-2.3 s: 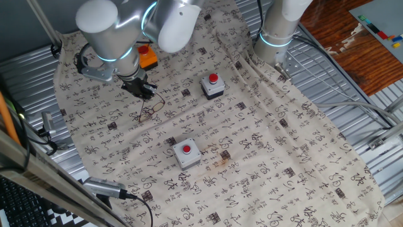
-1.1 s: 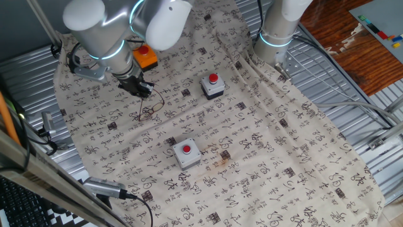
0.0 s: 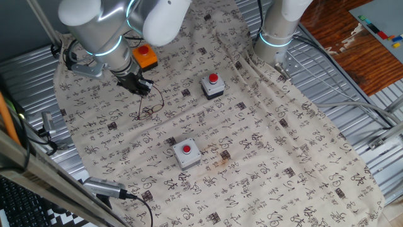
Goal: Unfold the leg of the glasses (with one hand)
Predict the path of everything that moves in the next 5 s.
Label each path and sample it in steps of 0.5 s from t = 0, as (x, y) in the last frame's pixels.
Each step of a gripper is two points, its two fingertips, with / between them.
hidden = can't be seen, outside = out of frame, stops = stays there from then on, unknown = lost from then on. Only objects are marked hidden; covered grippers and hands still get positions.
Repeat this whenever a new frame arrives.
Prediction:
gripper: (145, 96)/(145, 96) (145, 96)/(145, 96) (145, 96)/(145, 96) (146, 98)/(142, 97) (147, 98)/(142, 97) (147, 98)/(142, 97) (147, 98)/(142, 97) (146, 98)/(142, 97) (141, 101)/(137, 100) stops

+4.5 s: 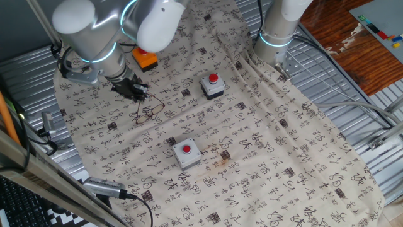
gripper: (143, 102)/(138, 101) (144, 103)/(139, 102) (143, 102)/(140, 102) (141, 99)/(141, 99) (140, 99)/(140, 99) (141, 99)/(141, 99) (141, 99)/(141, 99) (141, 99)/(141, 99) (142, 98)/(142, 98) (144, 100)/(144, 100) (148, 101)/(148, 101)

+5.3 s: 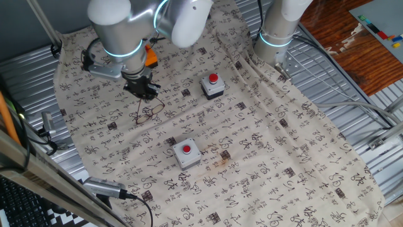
gripper: (148, 101)/(148, 101) (148, 101)/(148, 101) (145, 102)/(145, 102) (143, 103)/(143, 103) (146, 103)/(146, 103) (147, 101)/(147, 101) (142, 102)/(142, 102) (140, 104)/(140, 104) stops

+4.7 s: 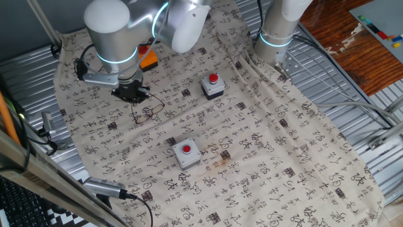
gripper: (135, 104)/(135, 104) (141, 104)/(141, 104) (144, 102)/(144, 102) (148, 102)/(148, 102) (151, 101)/(151, 101) (154, 99)/(154, 99) (152, 101)/(152, 101) (147, 105)/(147, 105) (149, 103)/(149, 103) (153, 100)/(153, 100) (156, 100)/(156, 100)

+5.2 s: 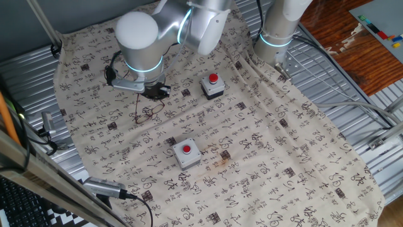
gripper: (156, 100)/(156, 100) (154, 100)/(154, 100) (147, 102)/(147, 102) (146, 101)/(146, 101) (153, 98)/(153, 98) (156, 95)/(156, 95) (154, 96)/(154, 96) (151, 100)/(146, 100) (150, 101)/(144, 101) (148, 102)/(142, 102) (142, 104)/(137, 104)

